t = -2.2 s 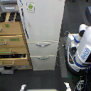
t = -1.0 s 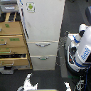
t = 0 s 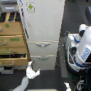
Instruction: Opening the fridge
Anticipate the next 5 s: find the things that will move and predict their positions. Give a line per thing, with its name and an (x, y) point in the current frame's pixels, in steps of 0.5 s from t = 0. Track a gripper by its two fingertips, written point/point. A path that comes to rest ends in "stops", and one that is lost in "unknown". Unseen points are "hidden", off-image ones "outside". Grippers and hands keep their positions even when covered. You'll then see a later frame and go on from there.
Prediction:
white fridge door: (42, 19) (42, 19) (42, 19) (42, 19) (42, 19) (42, 19) (42, 19) (42, 19) (42, 19) (42, 19) (42, 21)
robot's right gripper: (34, 62)/(39, 68) (32, 49)/(38, 53) (30, 39)/(37, 41) (26, 34)/(33, 37) (22, 31)/(29, 32) (21, 27)/(27, 26) (22, 24)/(28, 23) (23, 27)/(27, 27) (23, 28)/(25, 28) (23, 27)/(25, 27) (23, 31)/(25, 32)

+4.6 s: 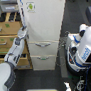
white fridge door: (42, 19) (42, 21) (41, 24) (42, 26) (44, 29) (47, 31) (52, 34) (62, 36) (71, 36) (76, 35) (78, 34)
robot's right gripper: (24, 27)/(25, 27) (24, 33)/(25, 33) (26, 40)/(27, 41) (18, 47)/(18, 48) outside (16, 44)/(21, 49) (35, 39)/(40, 46) (44, 43)/(48, 53) (52, 60)/(56, 76) (81, 66)/(88, 84) outside

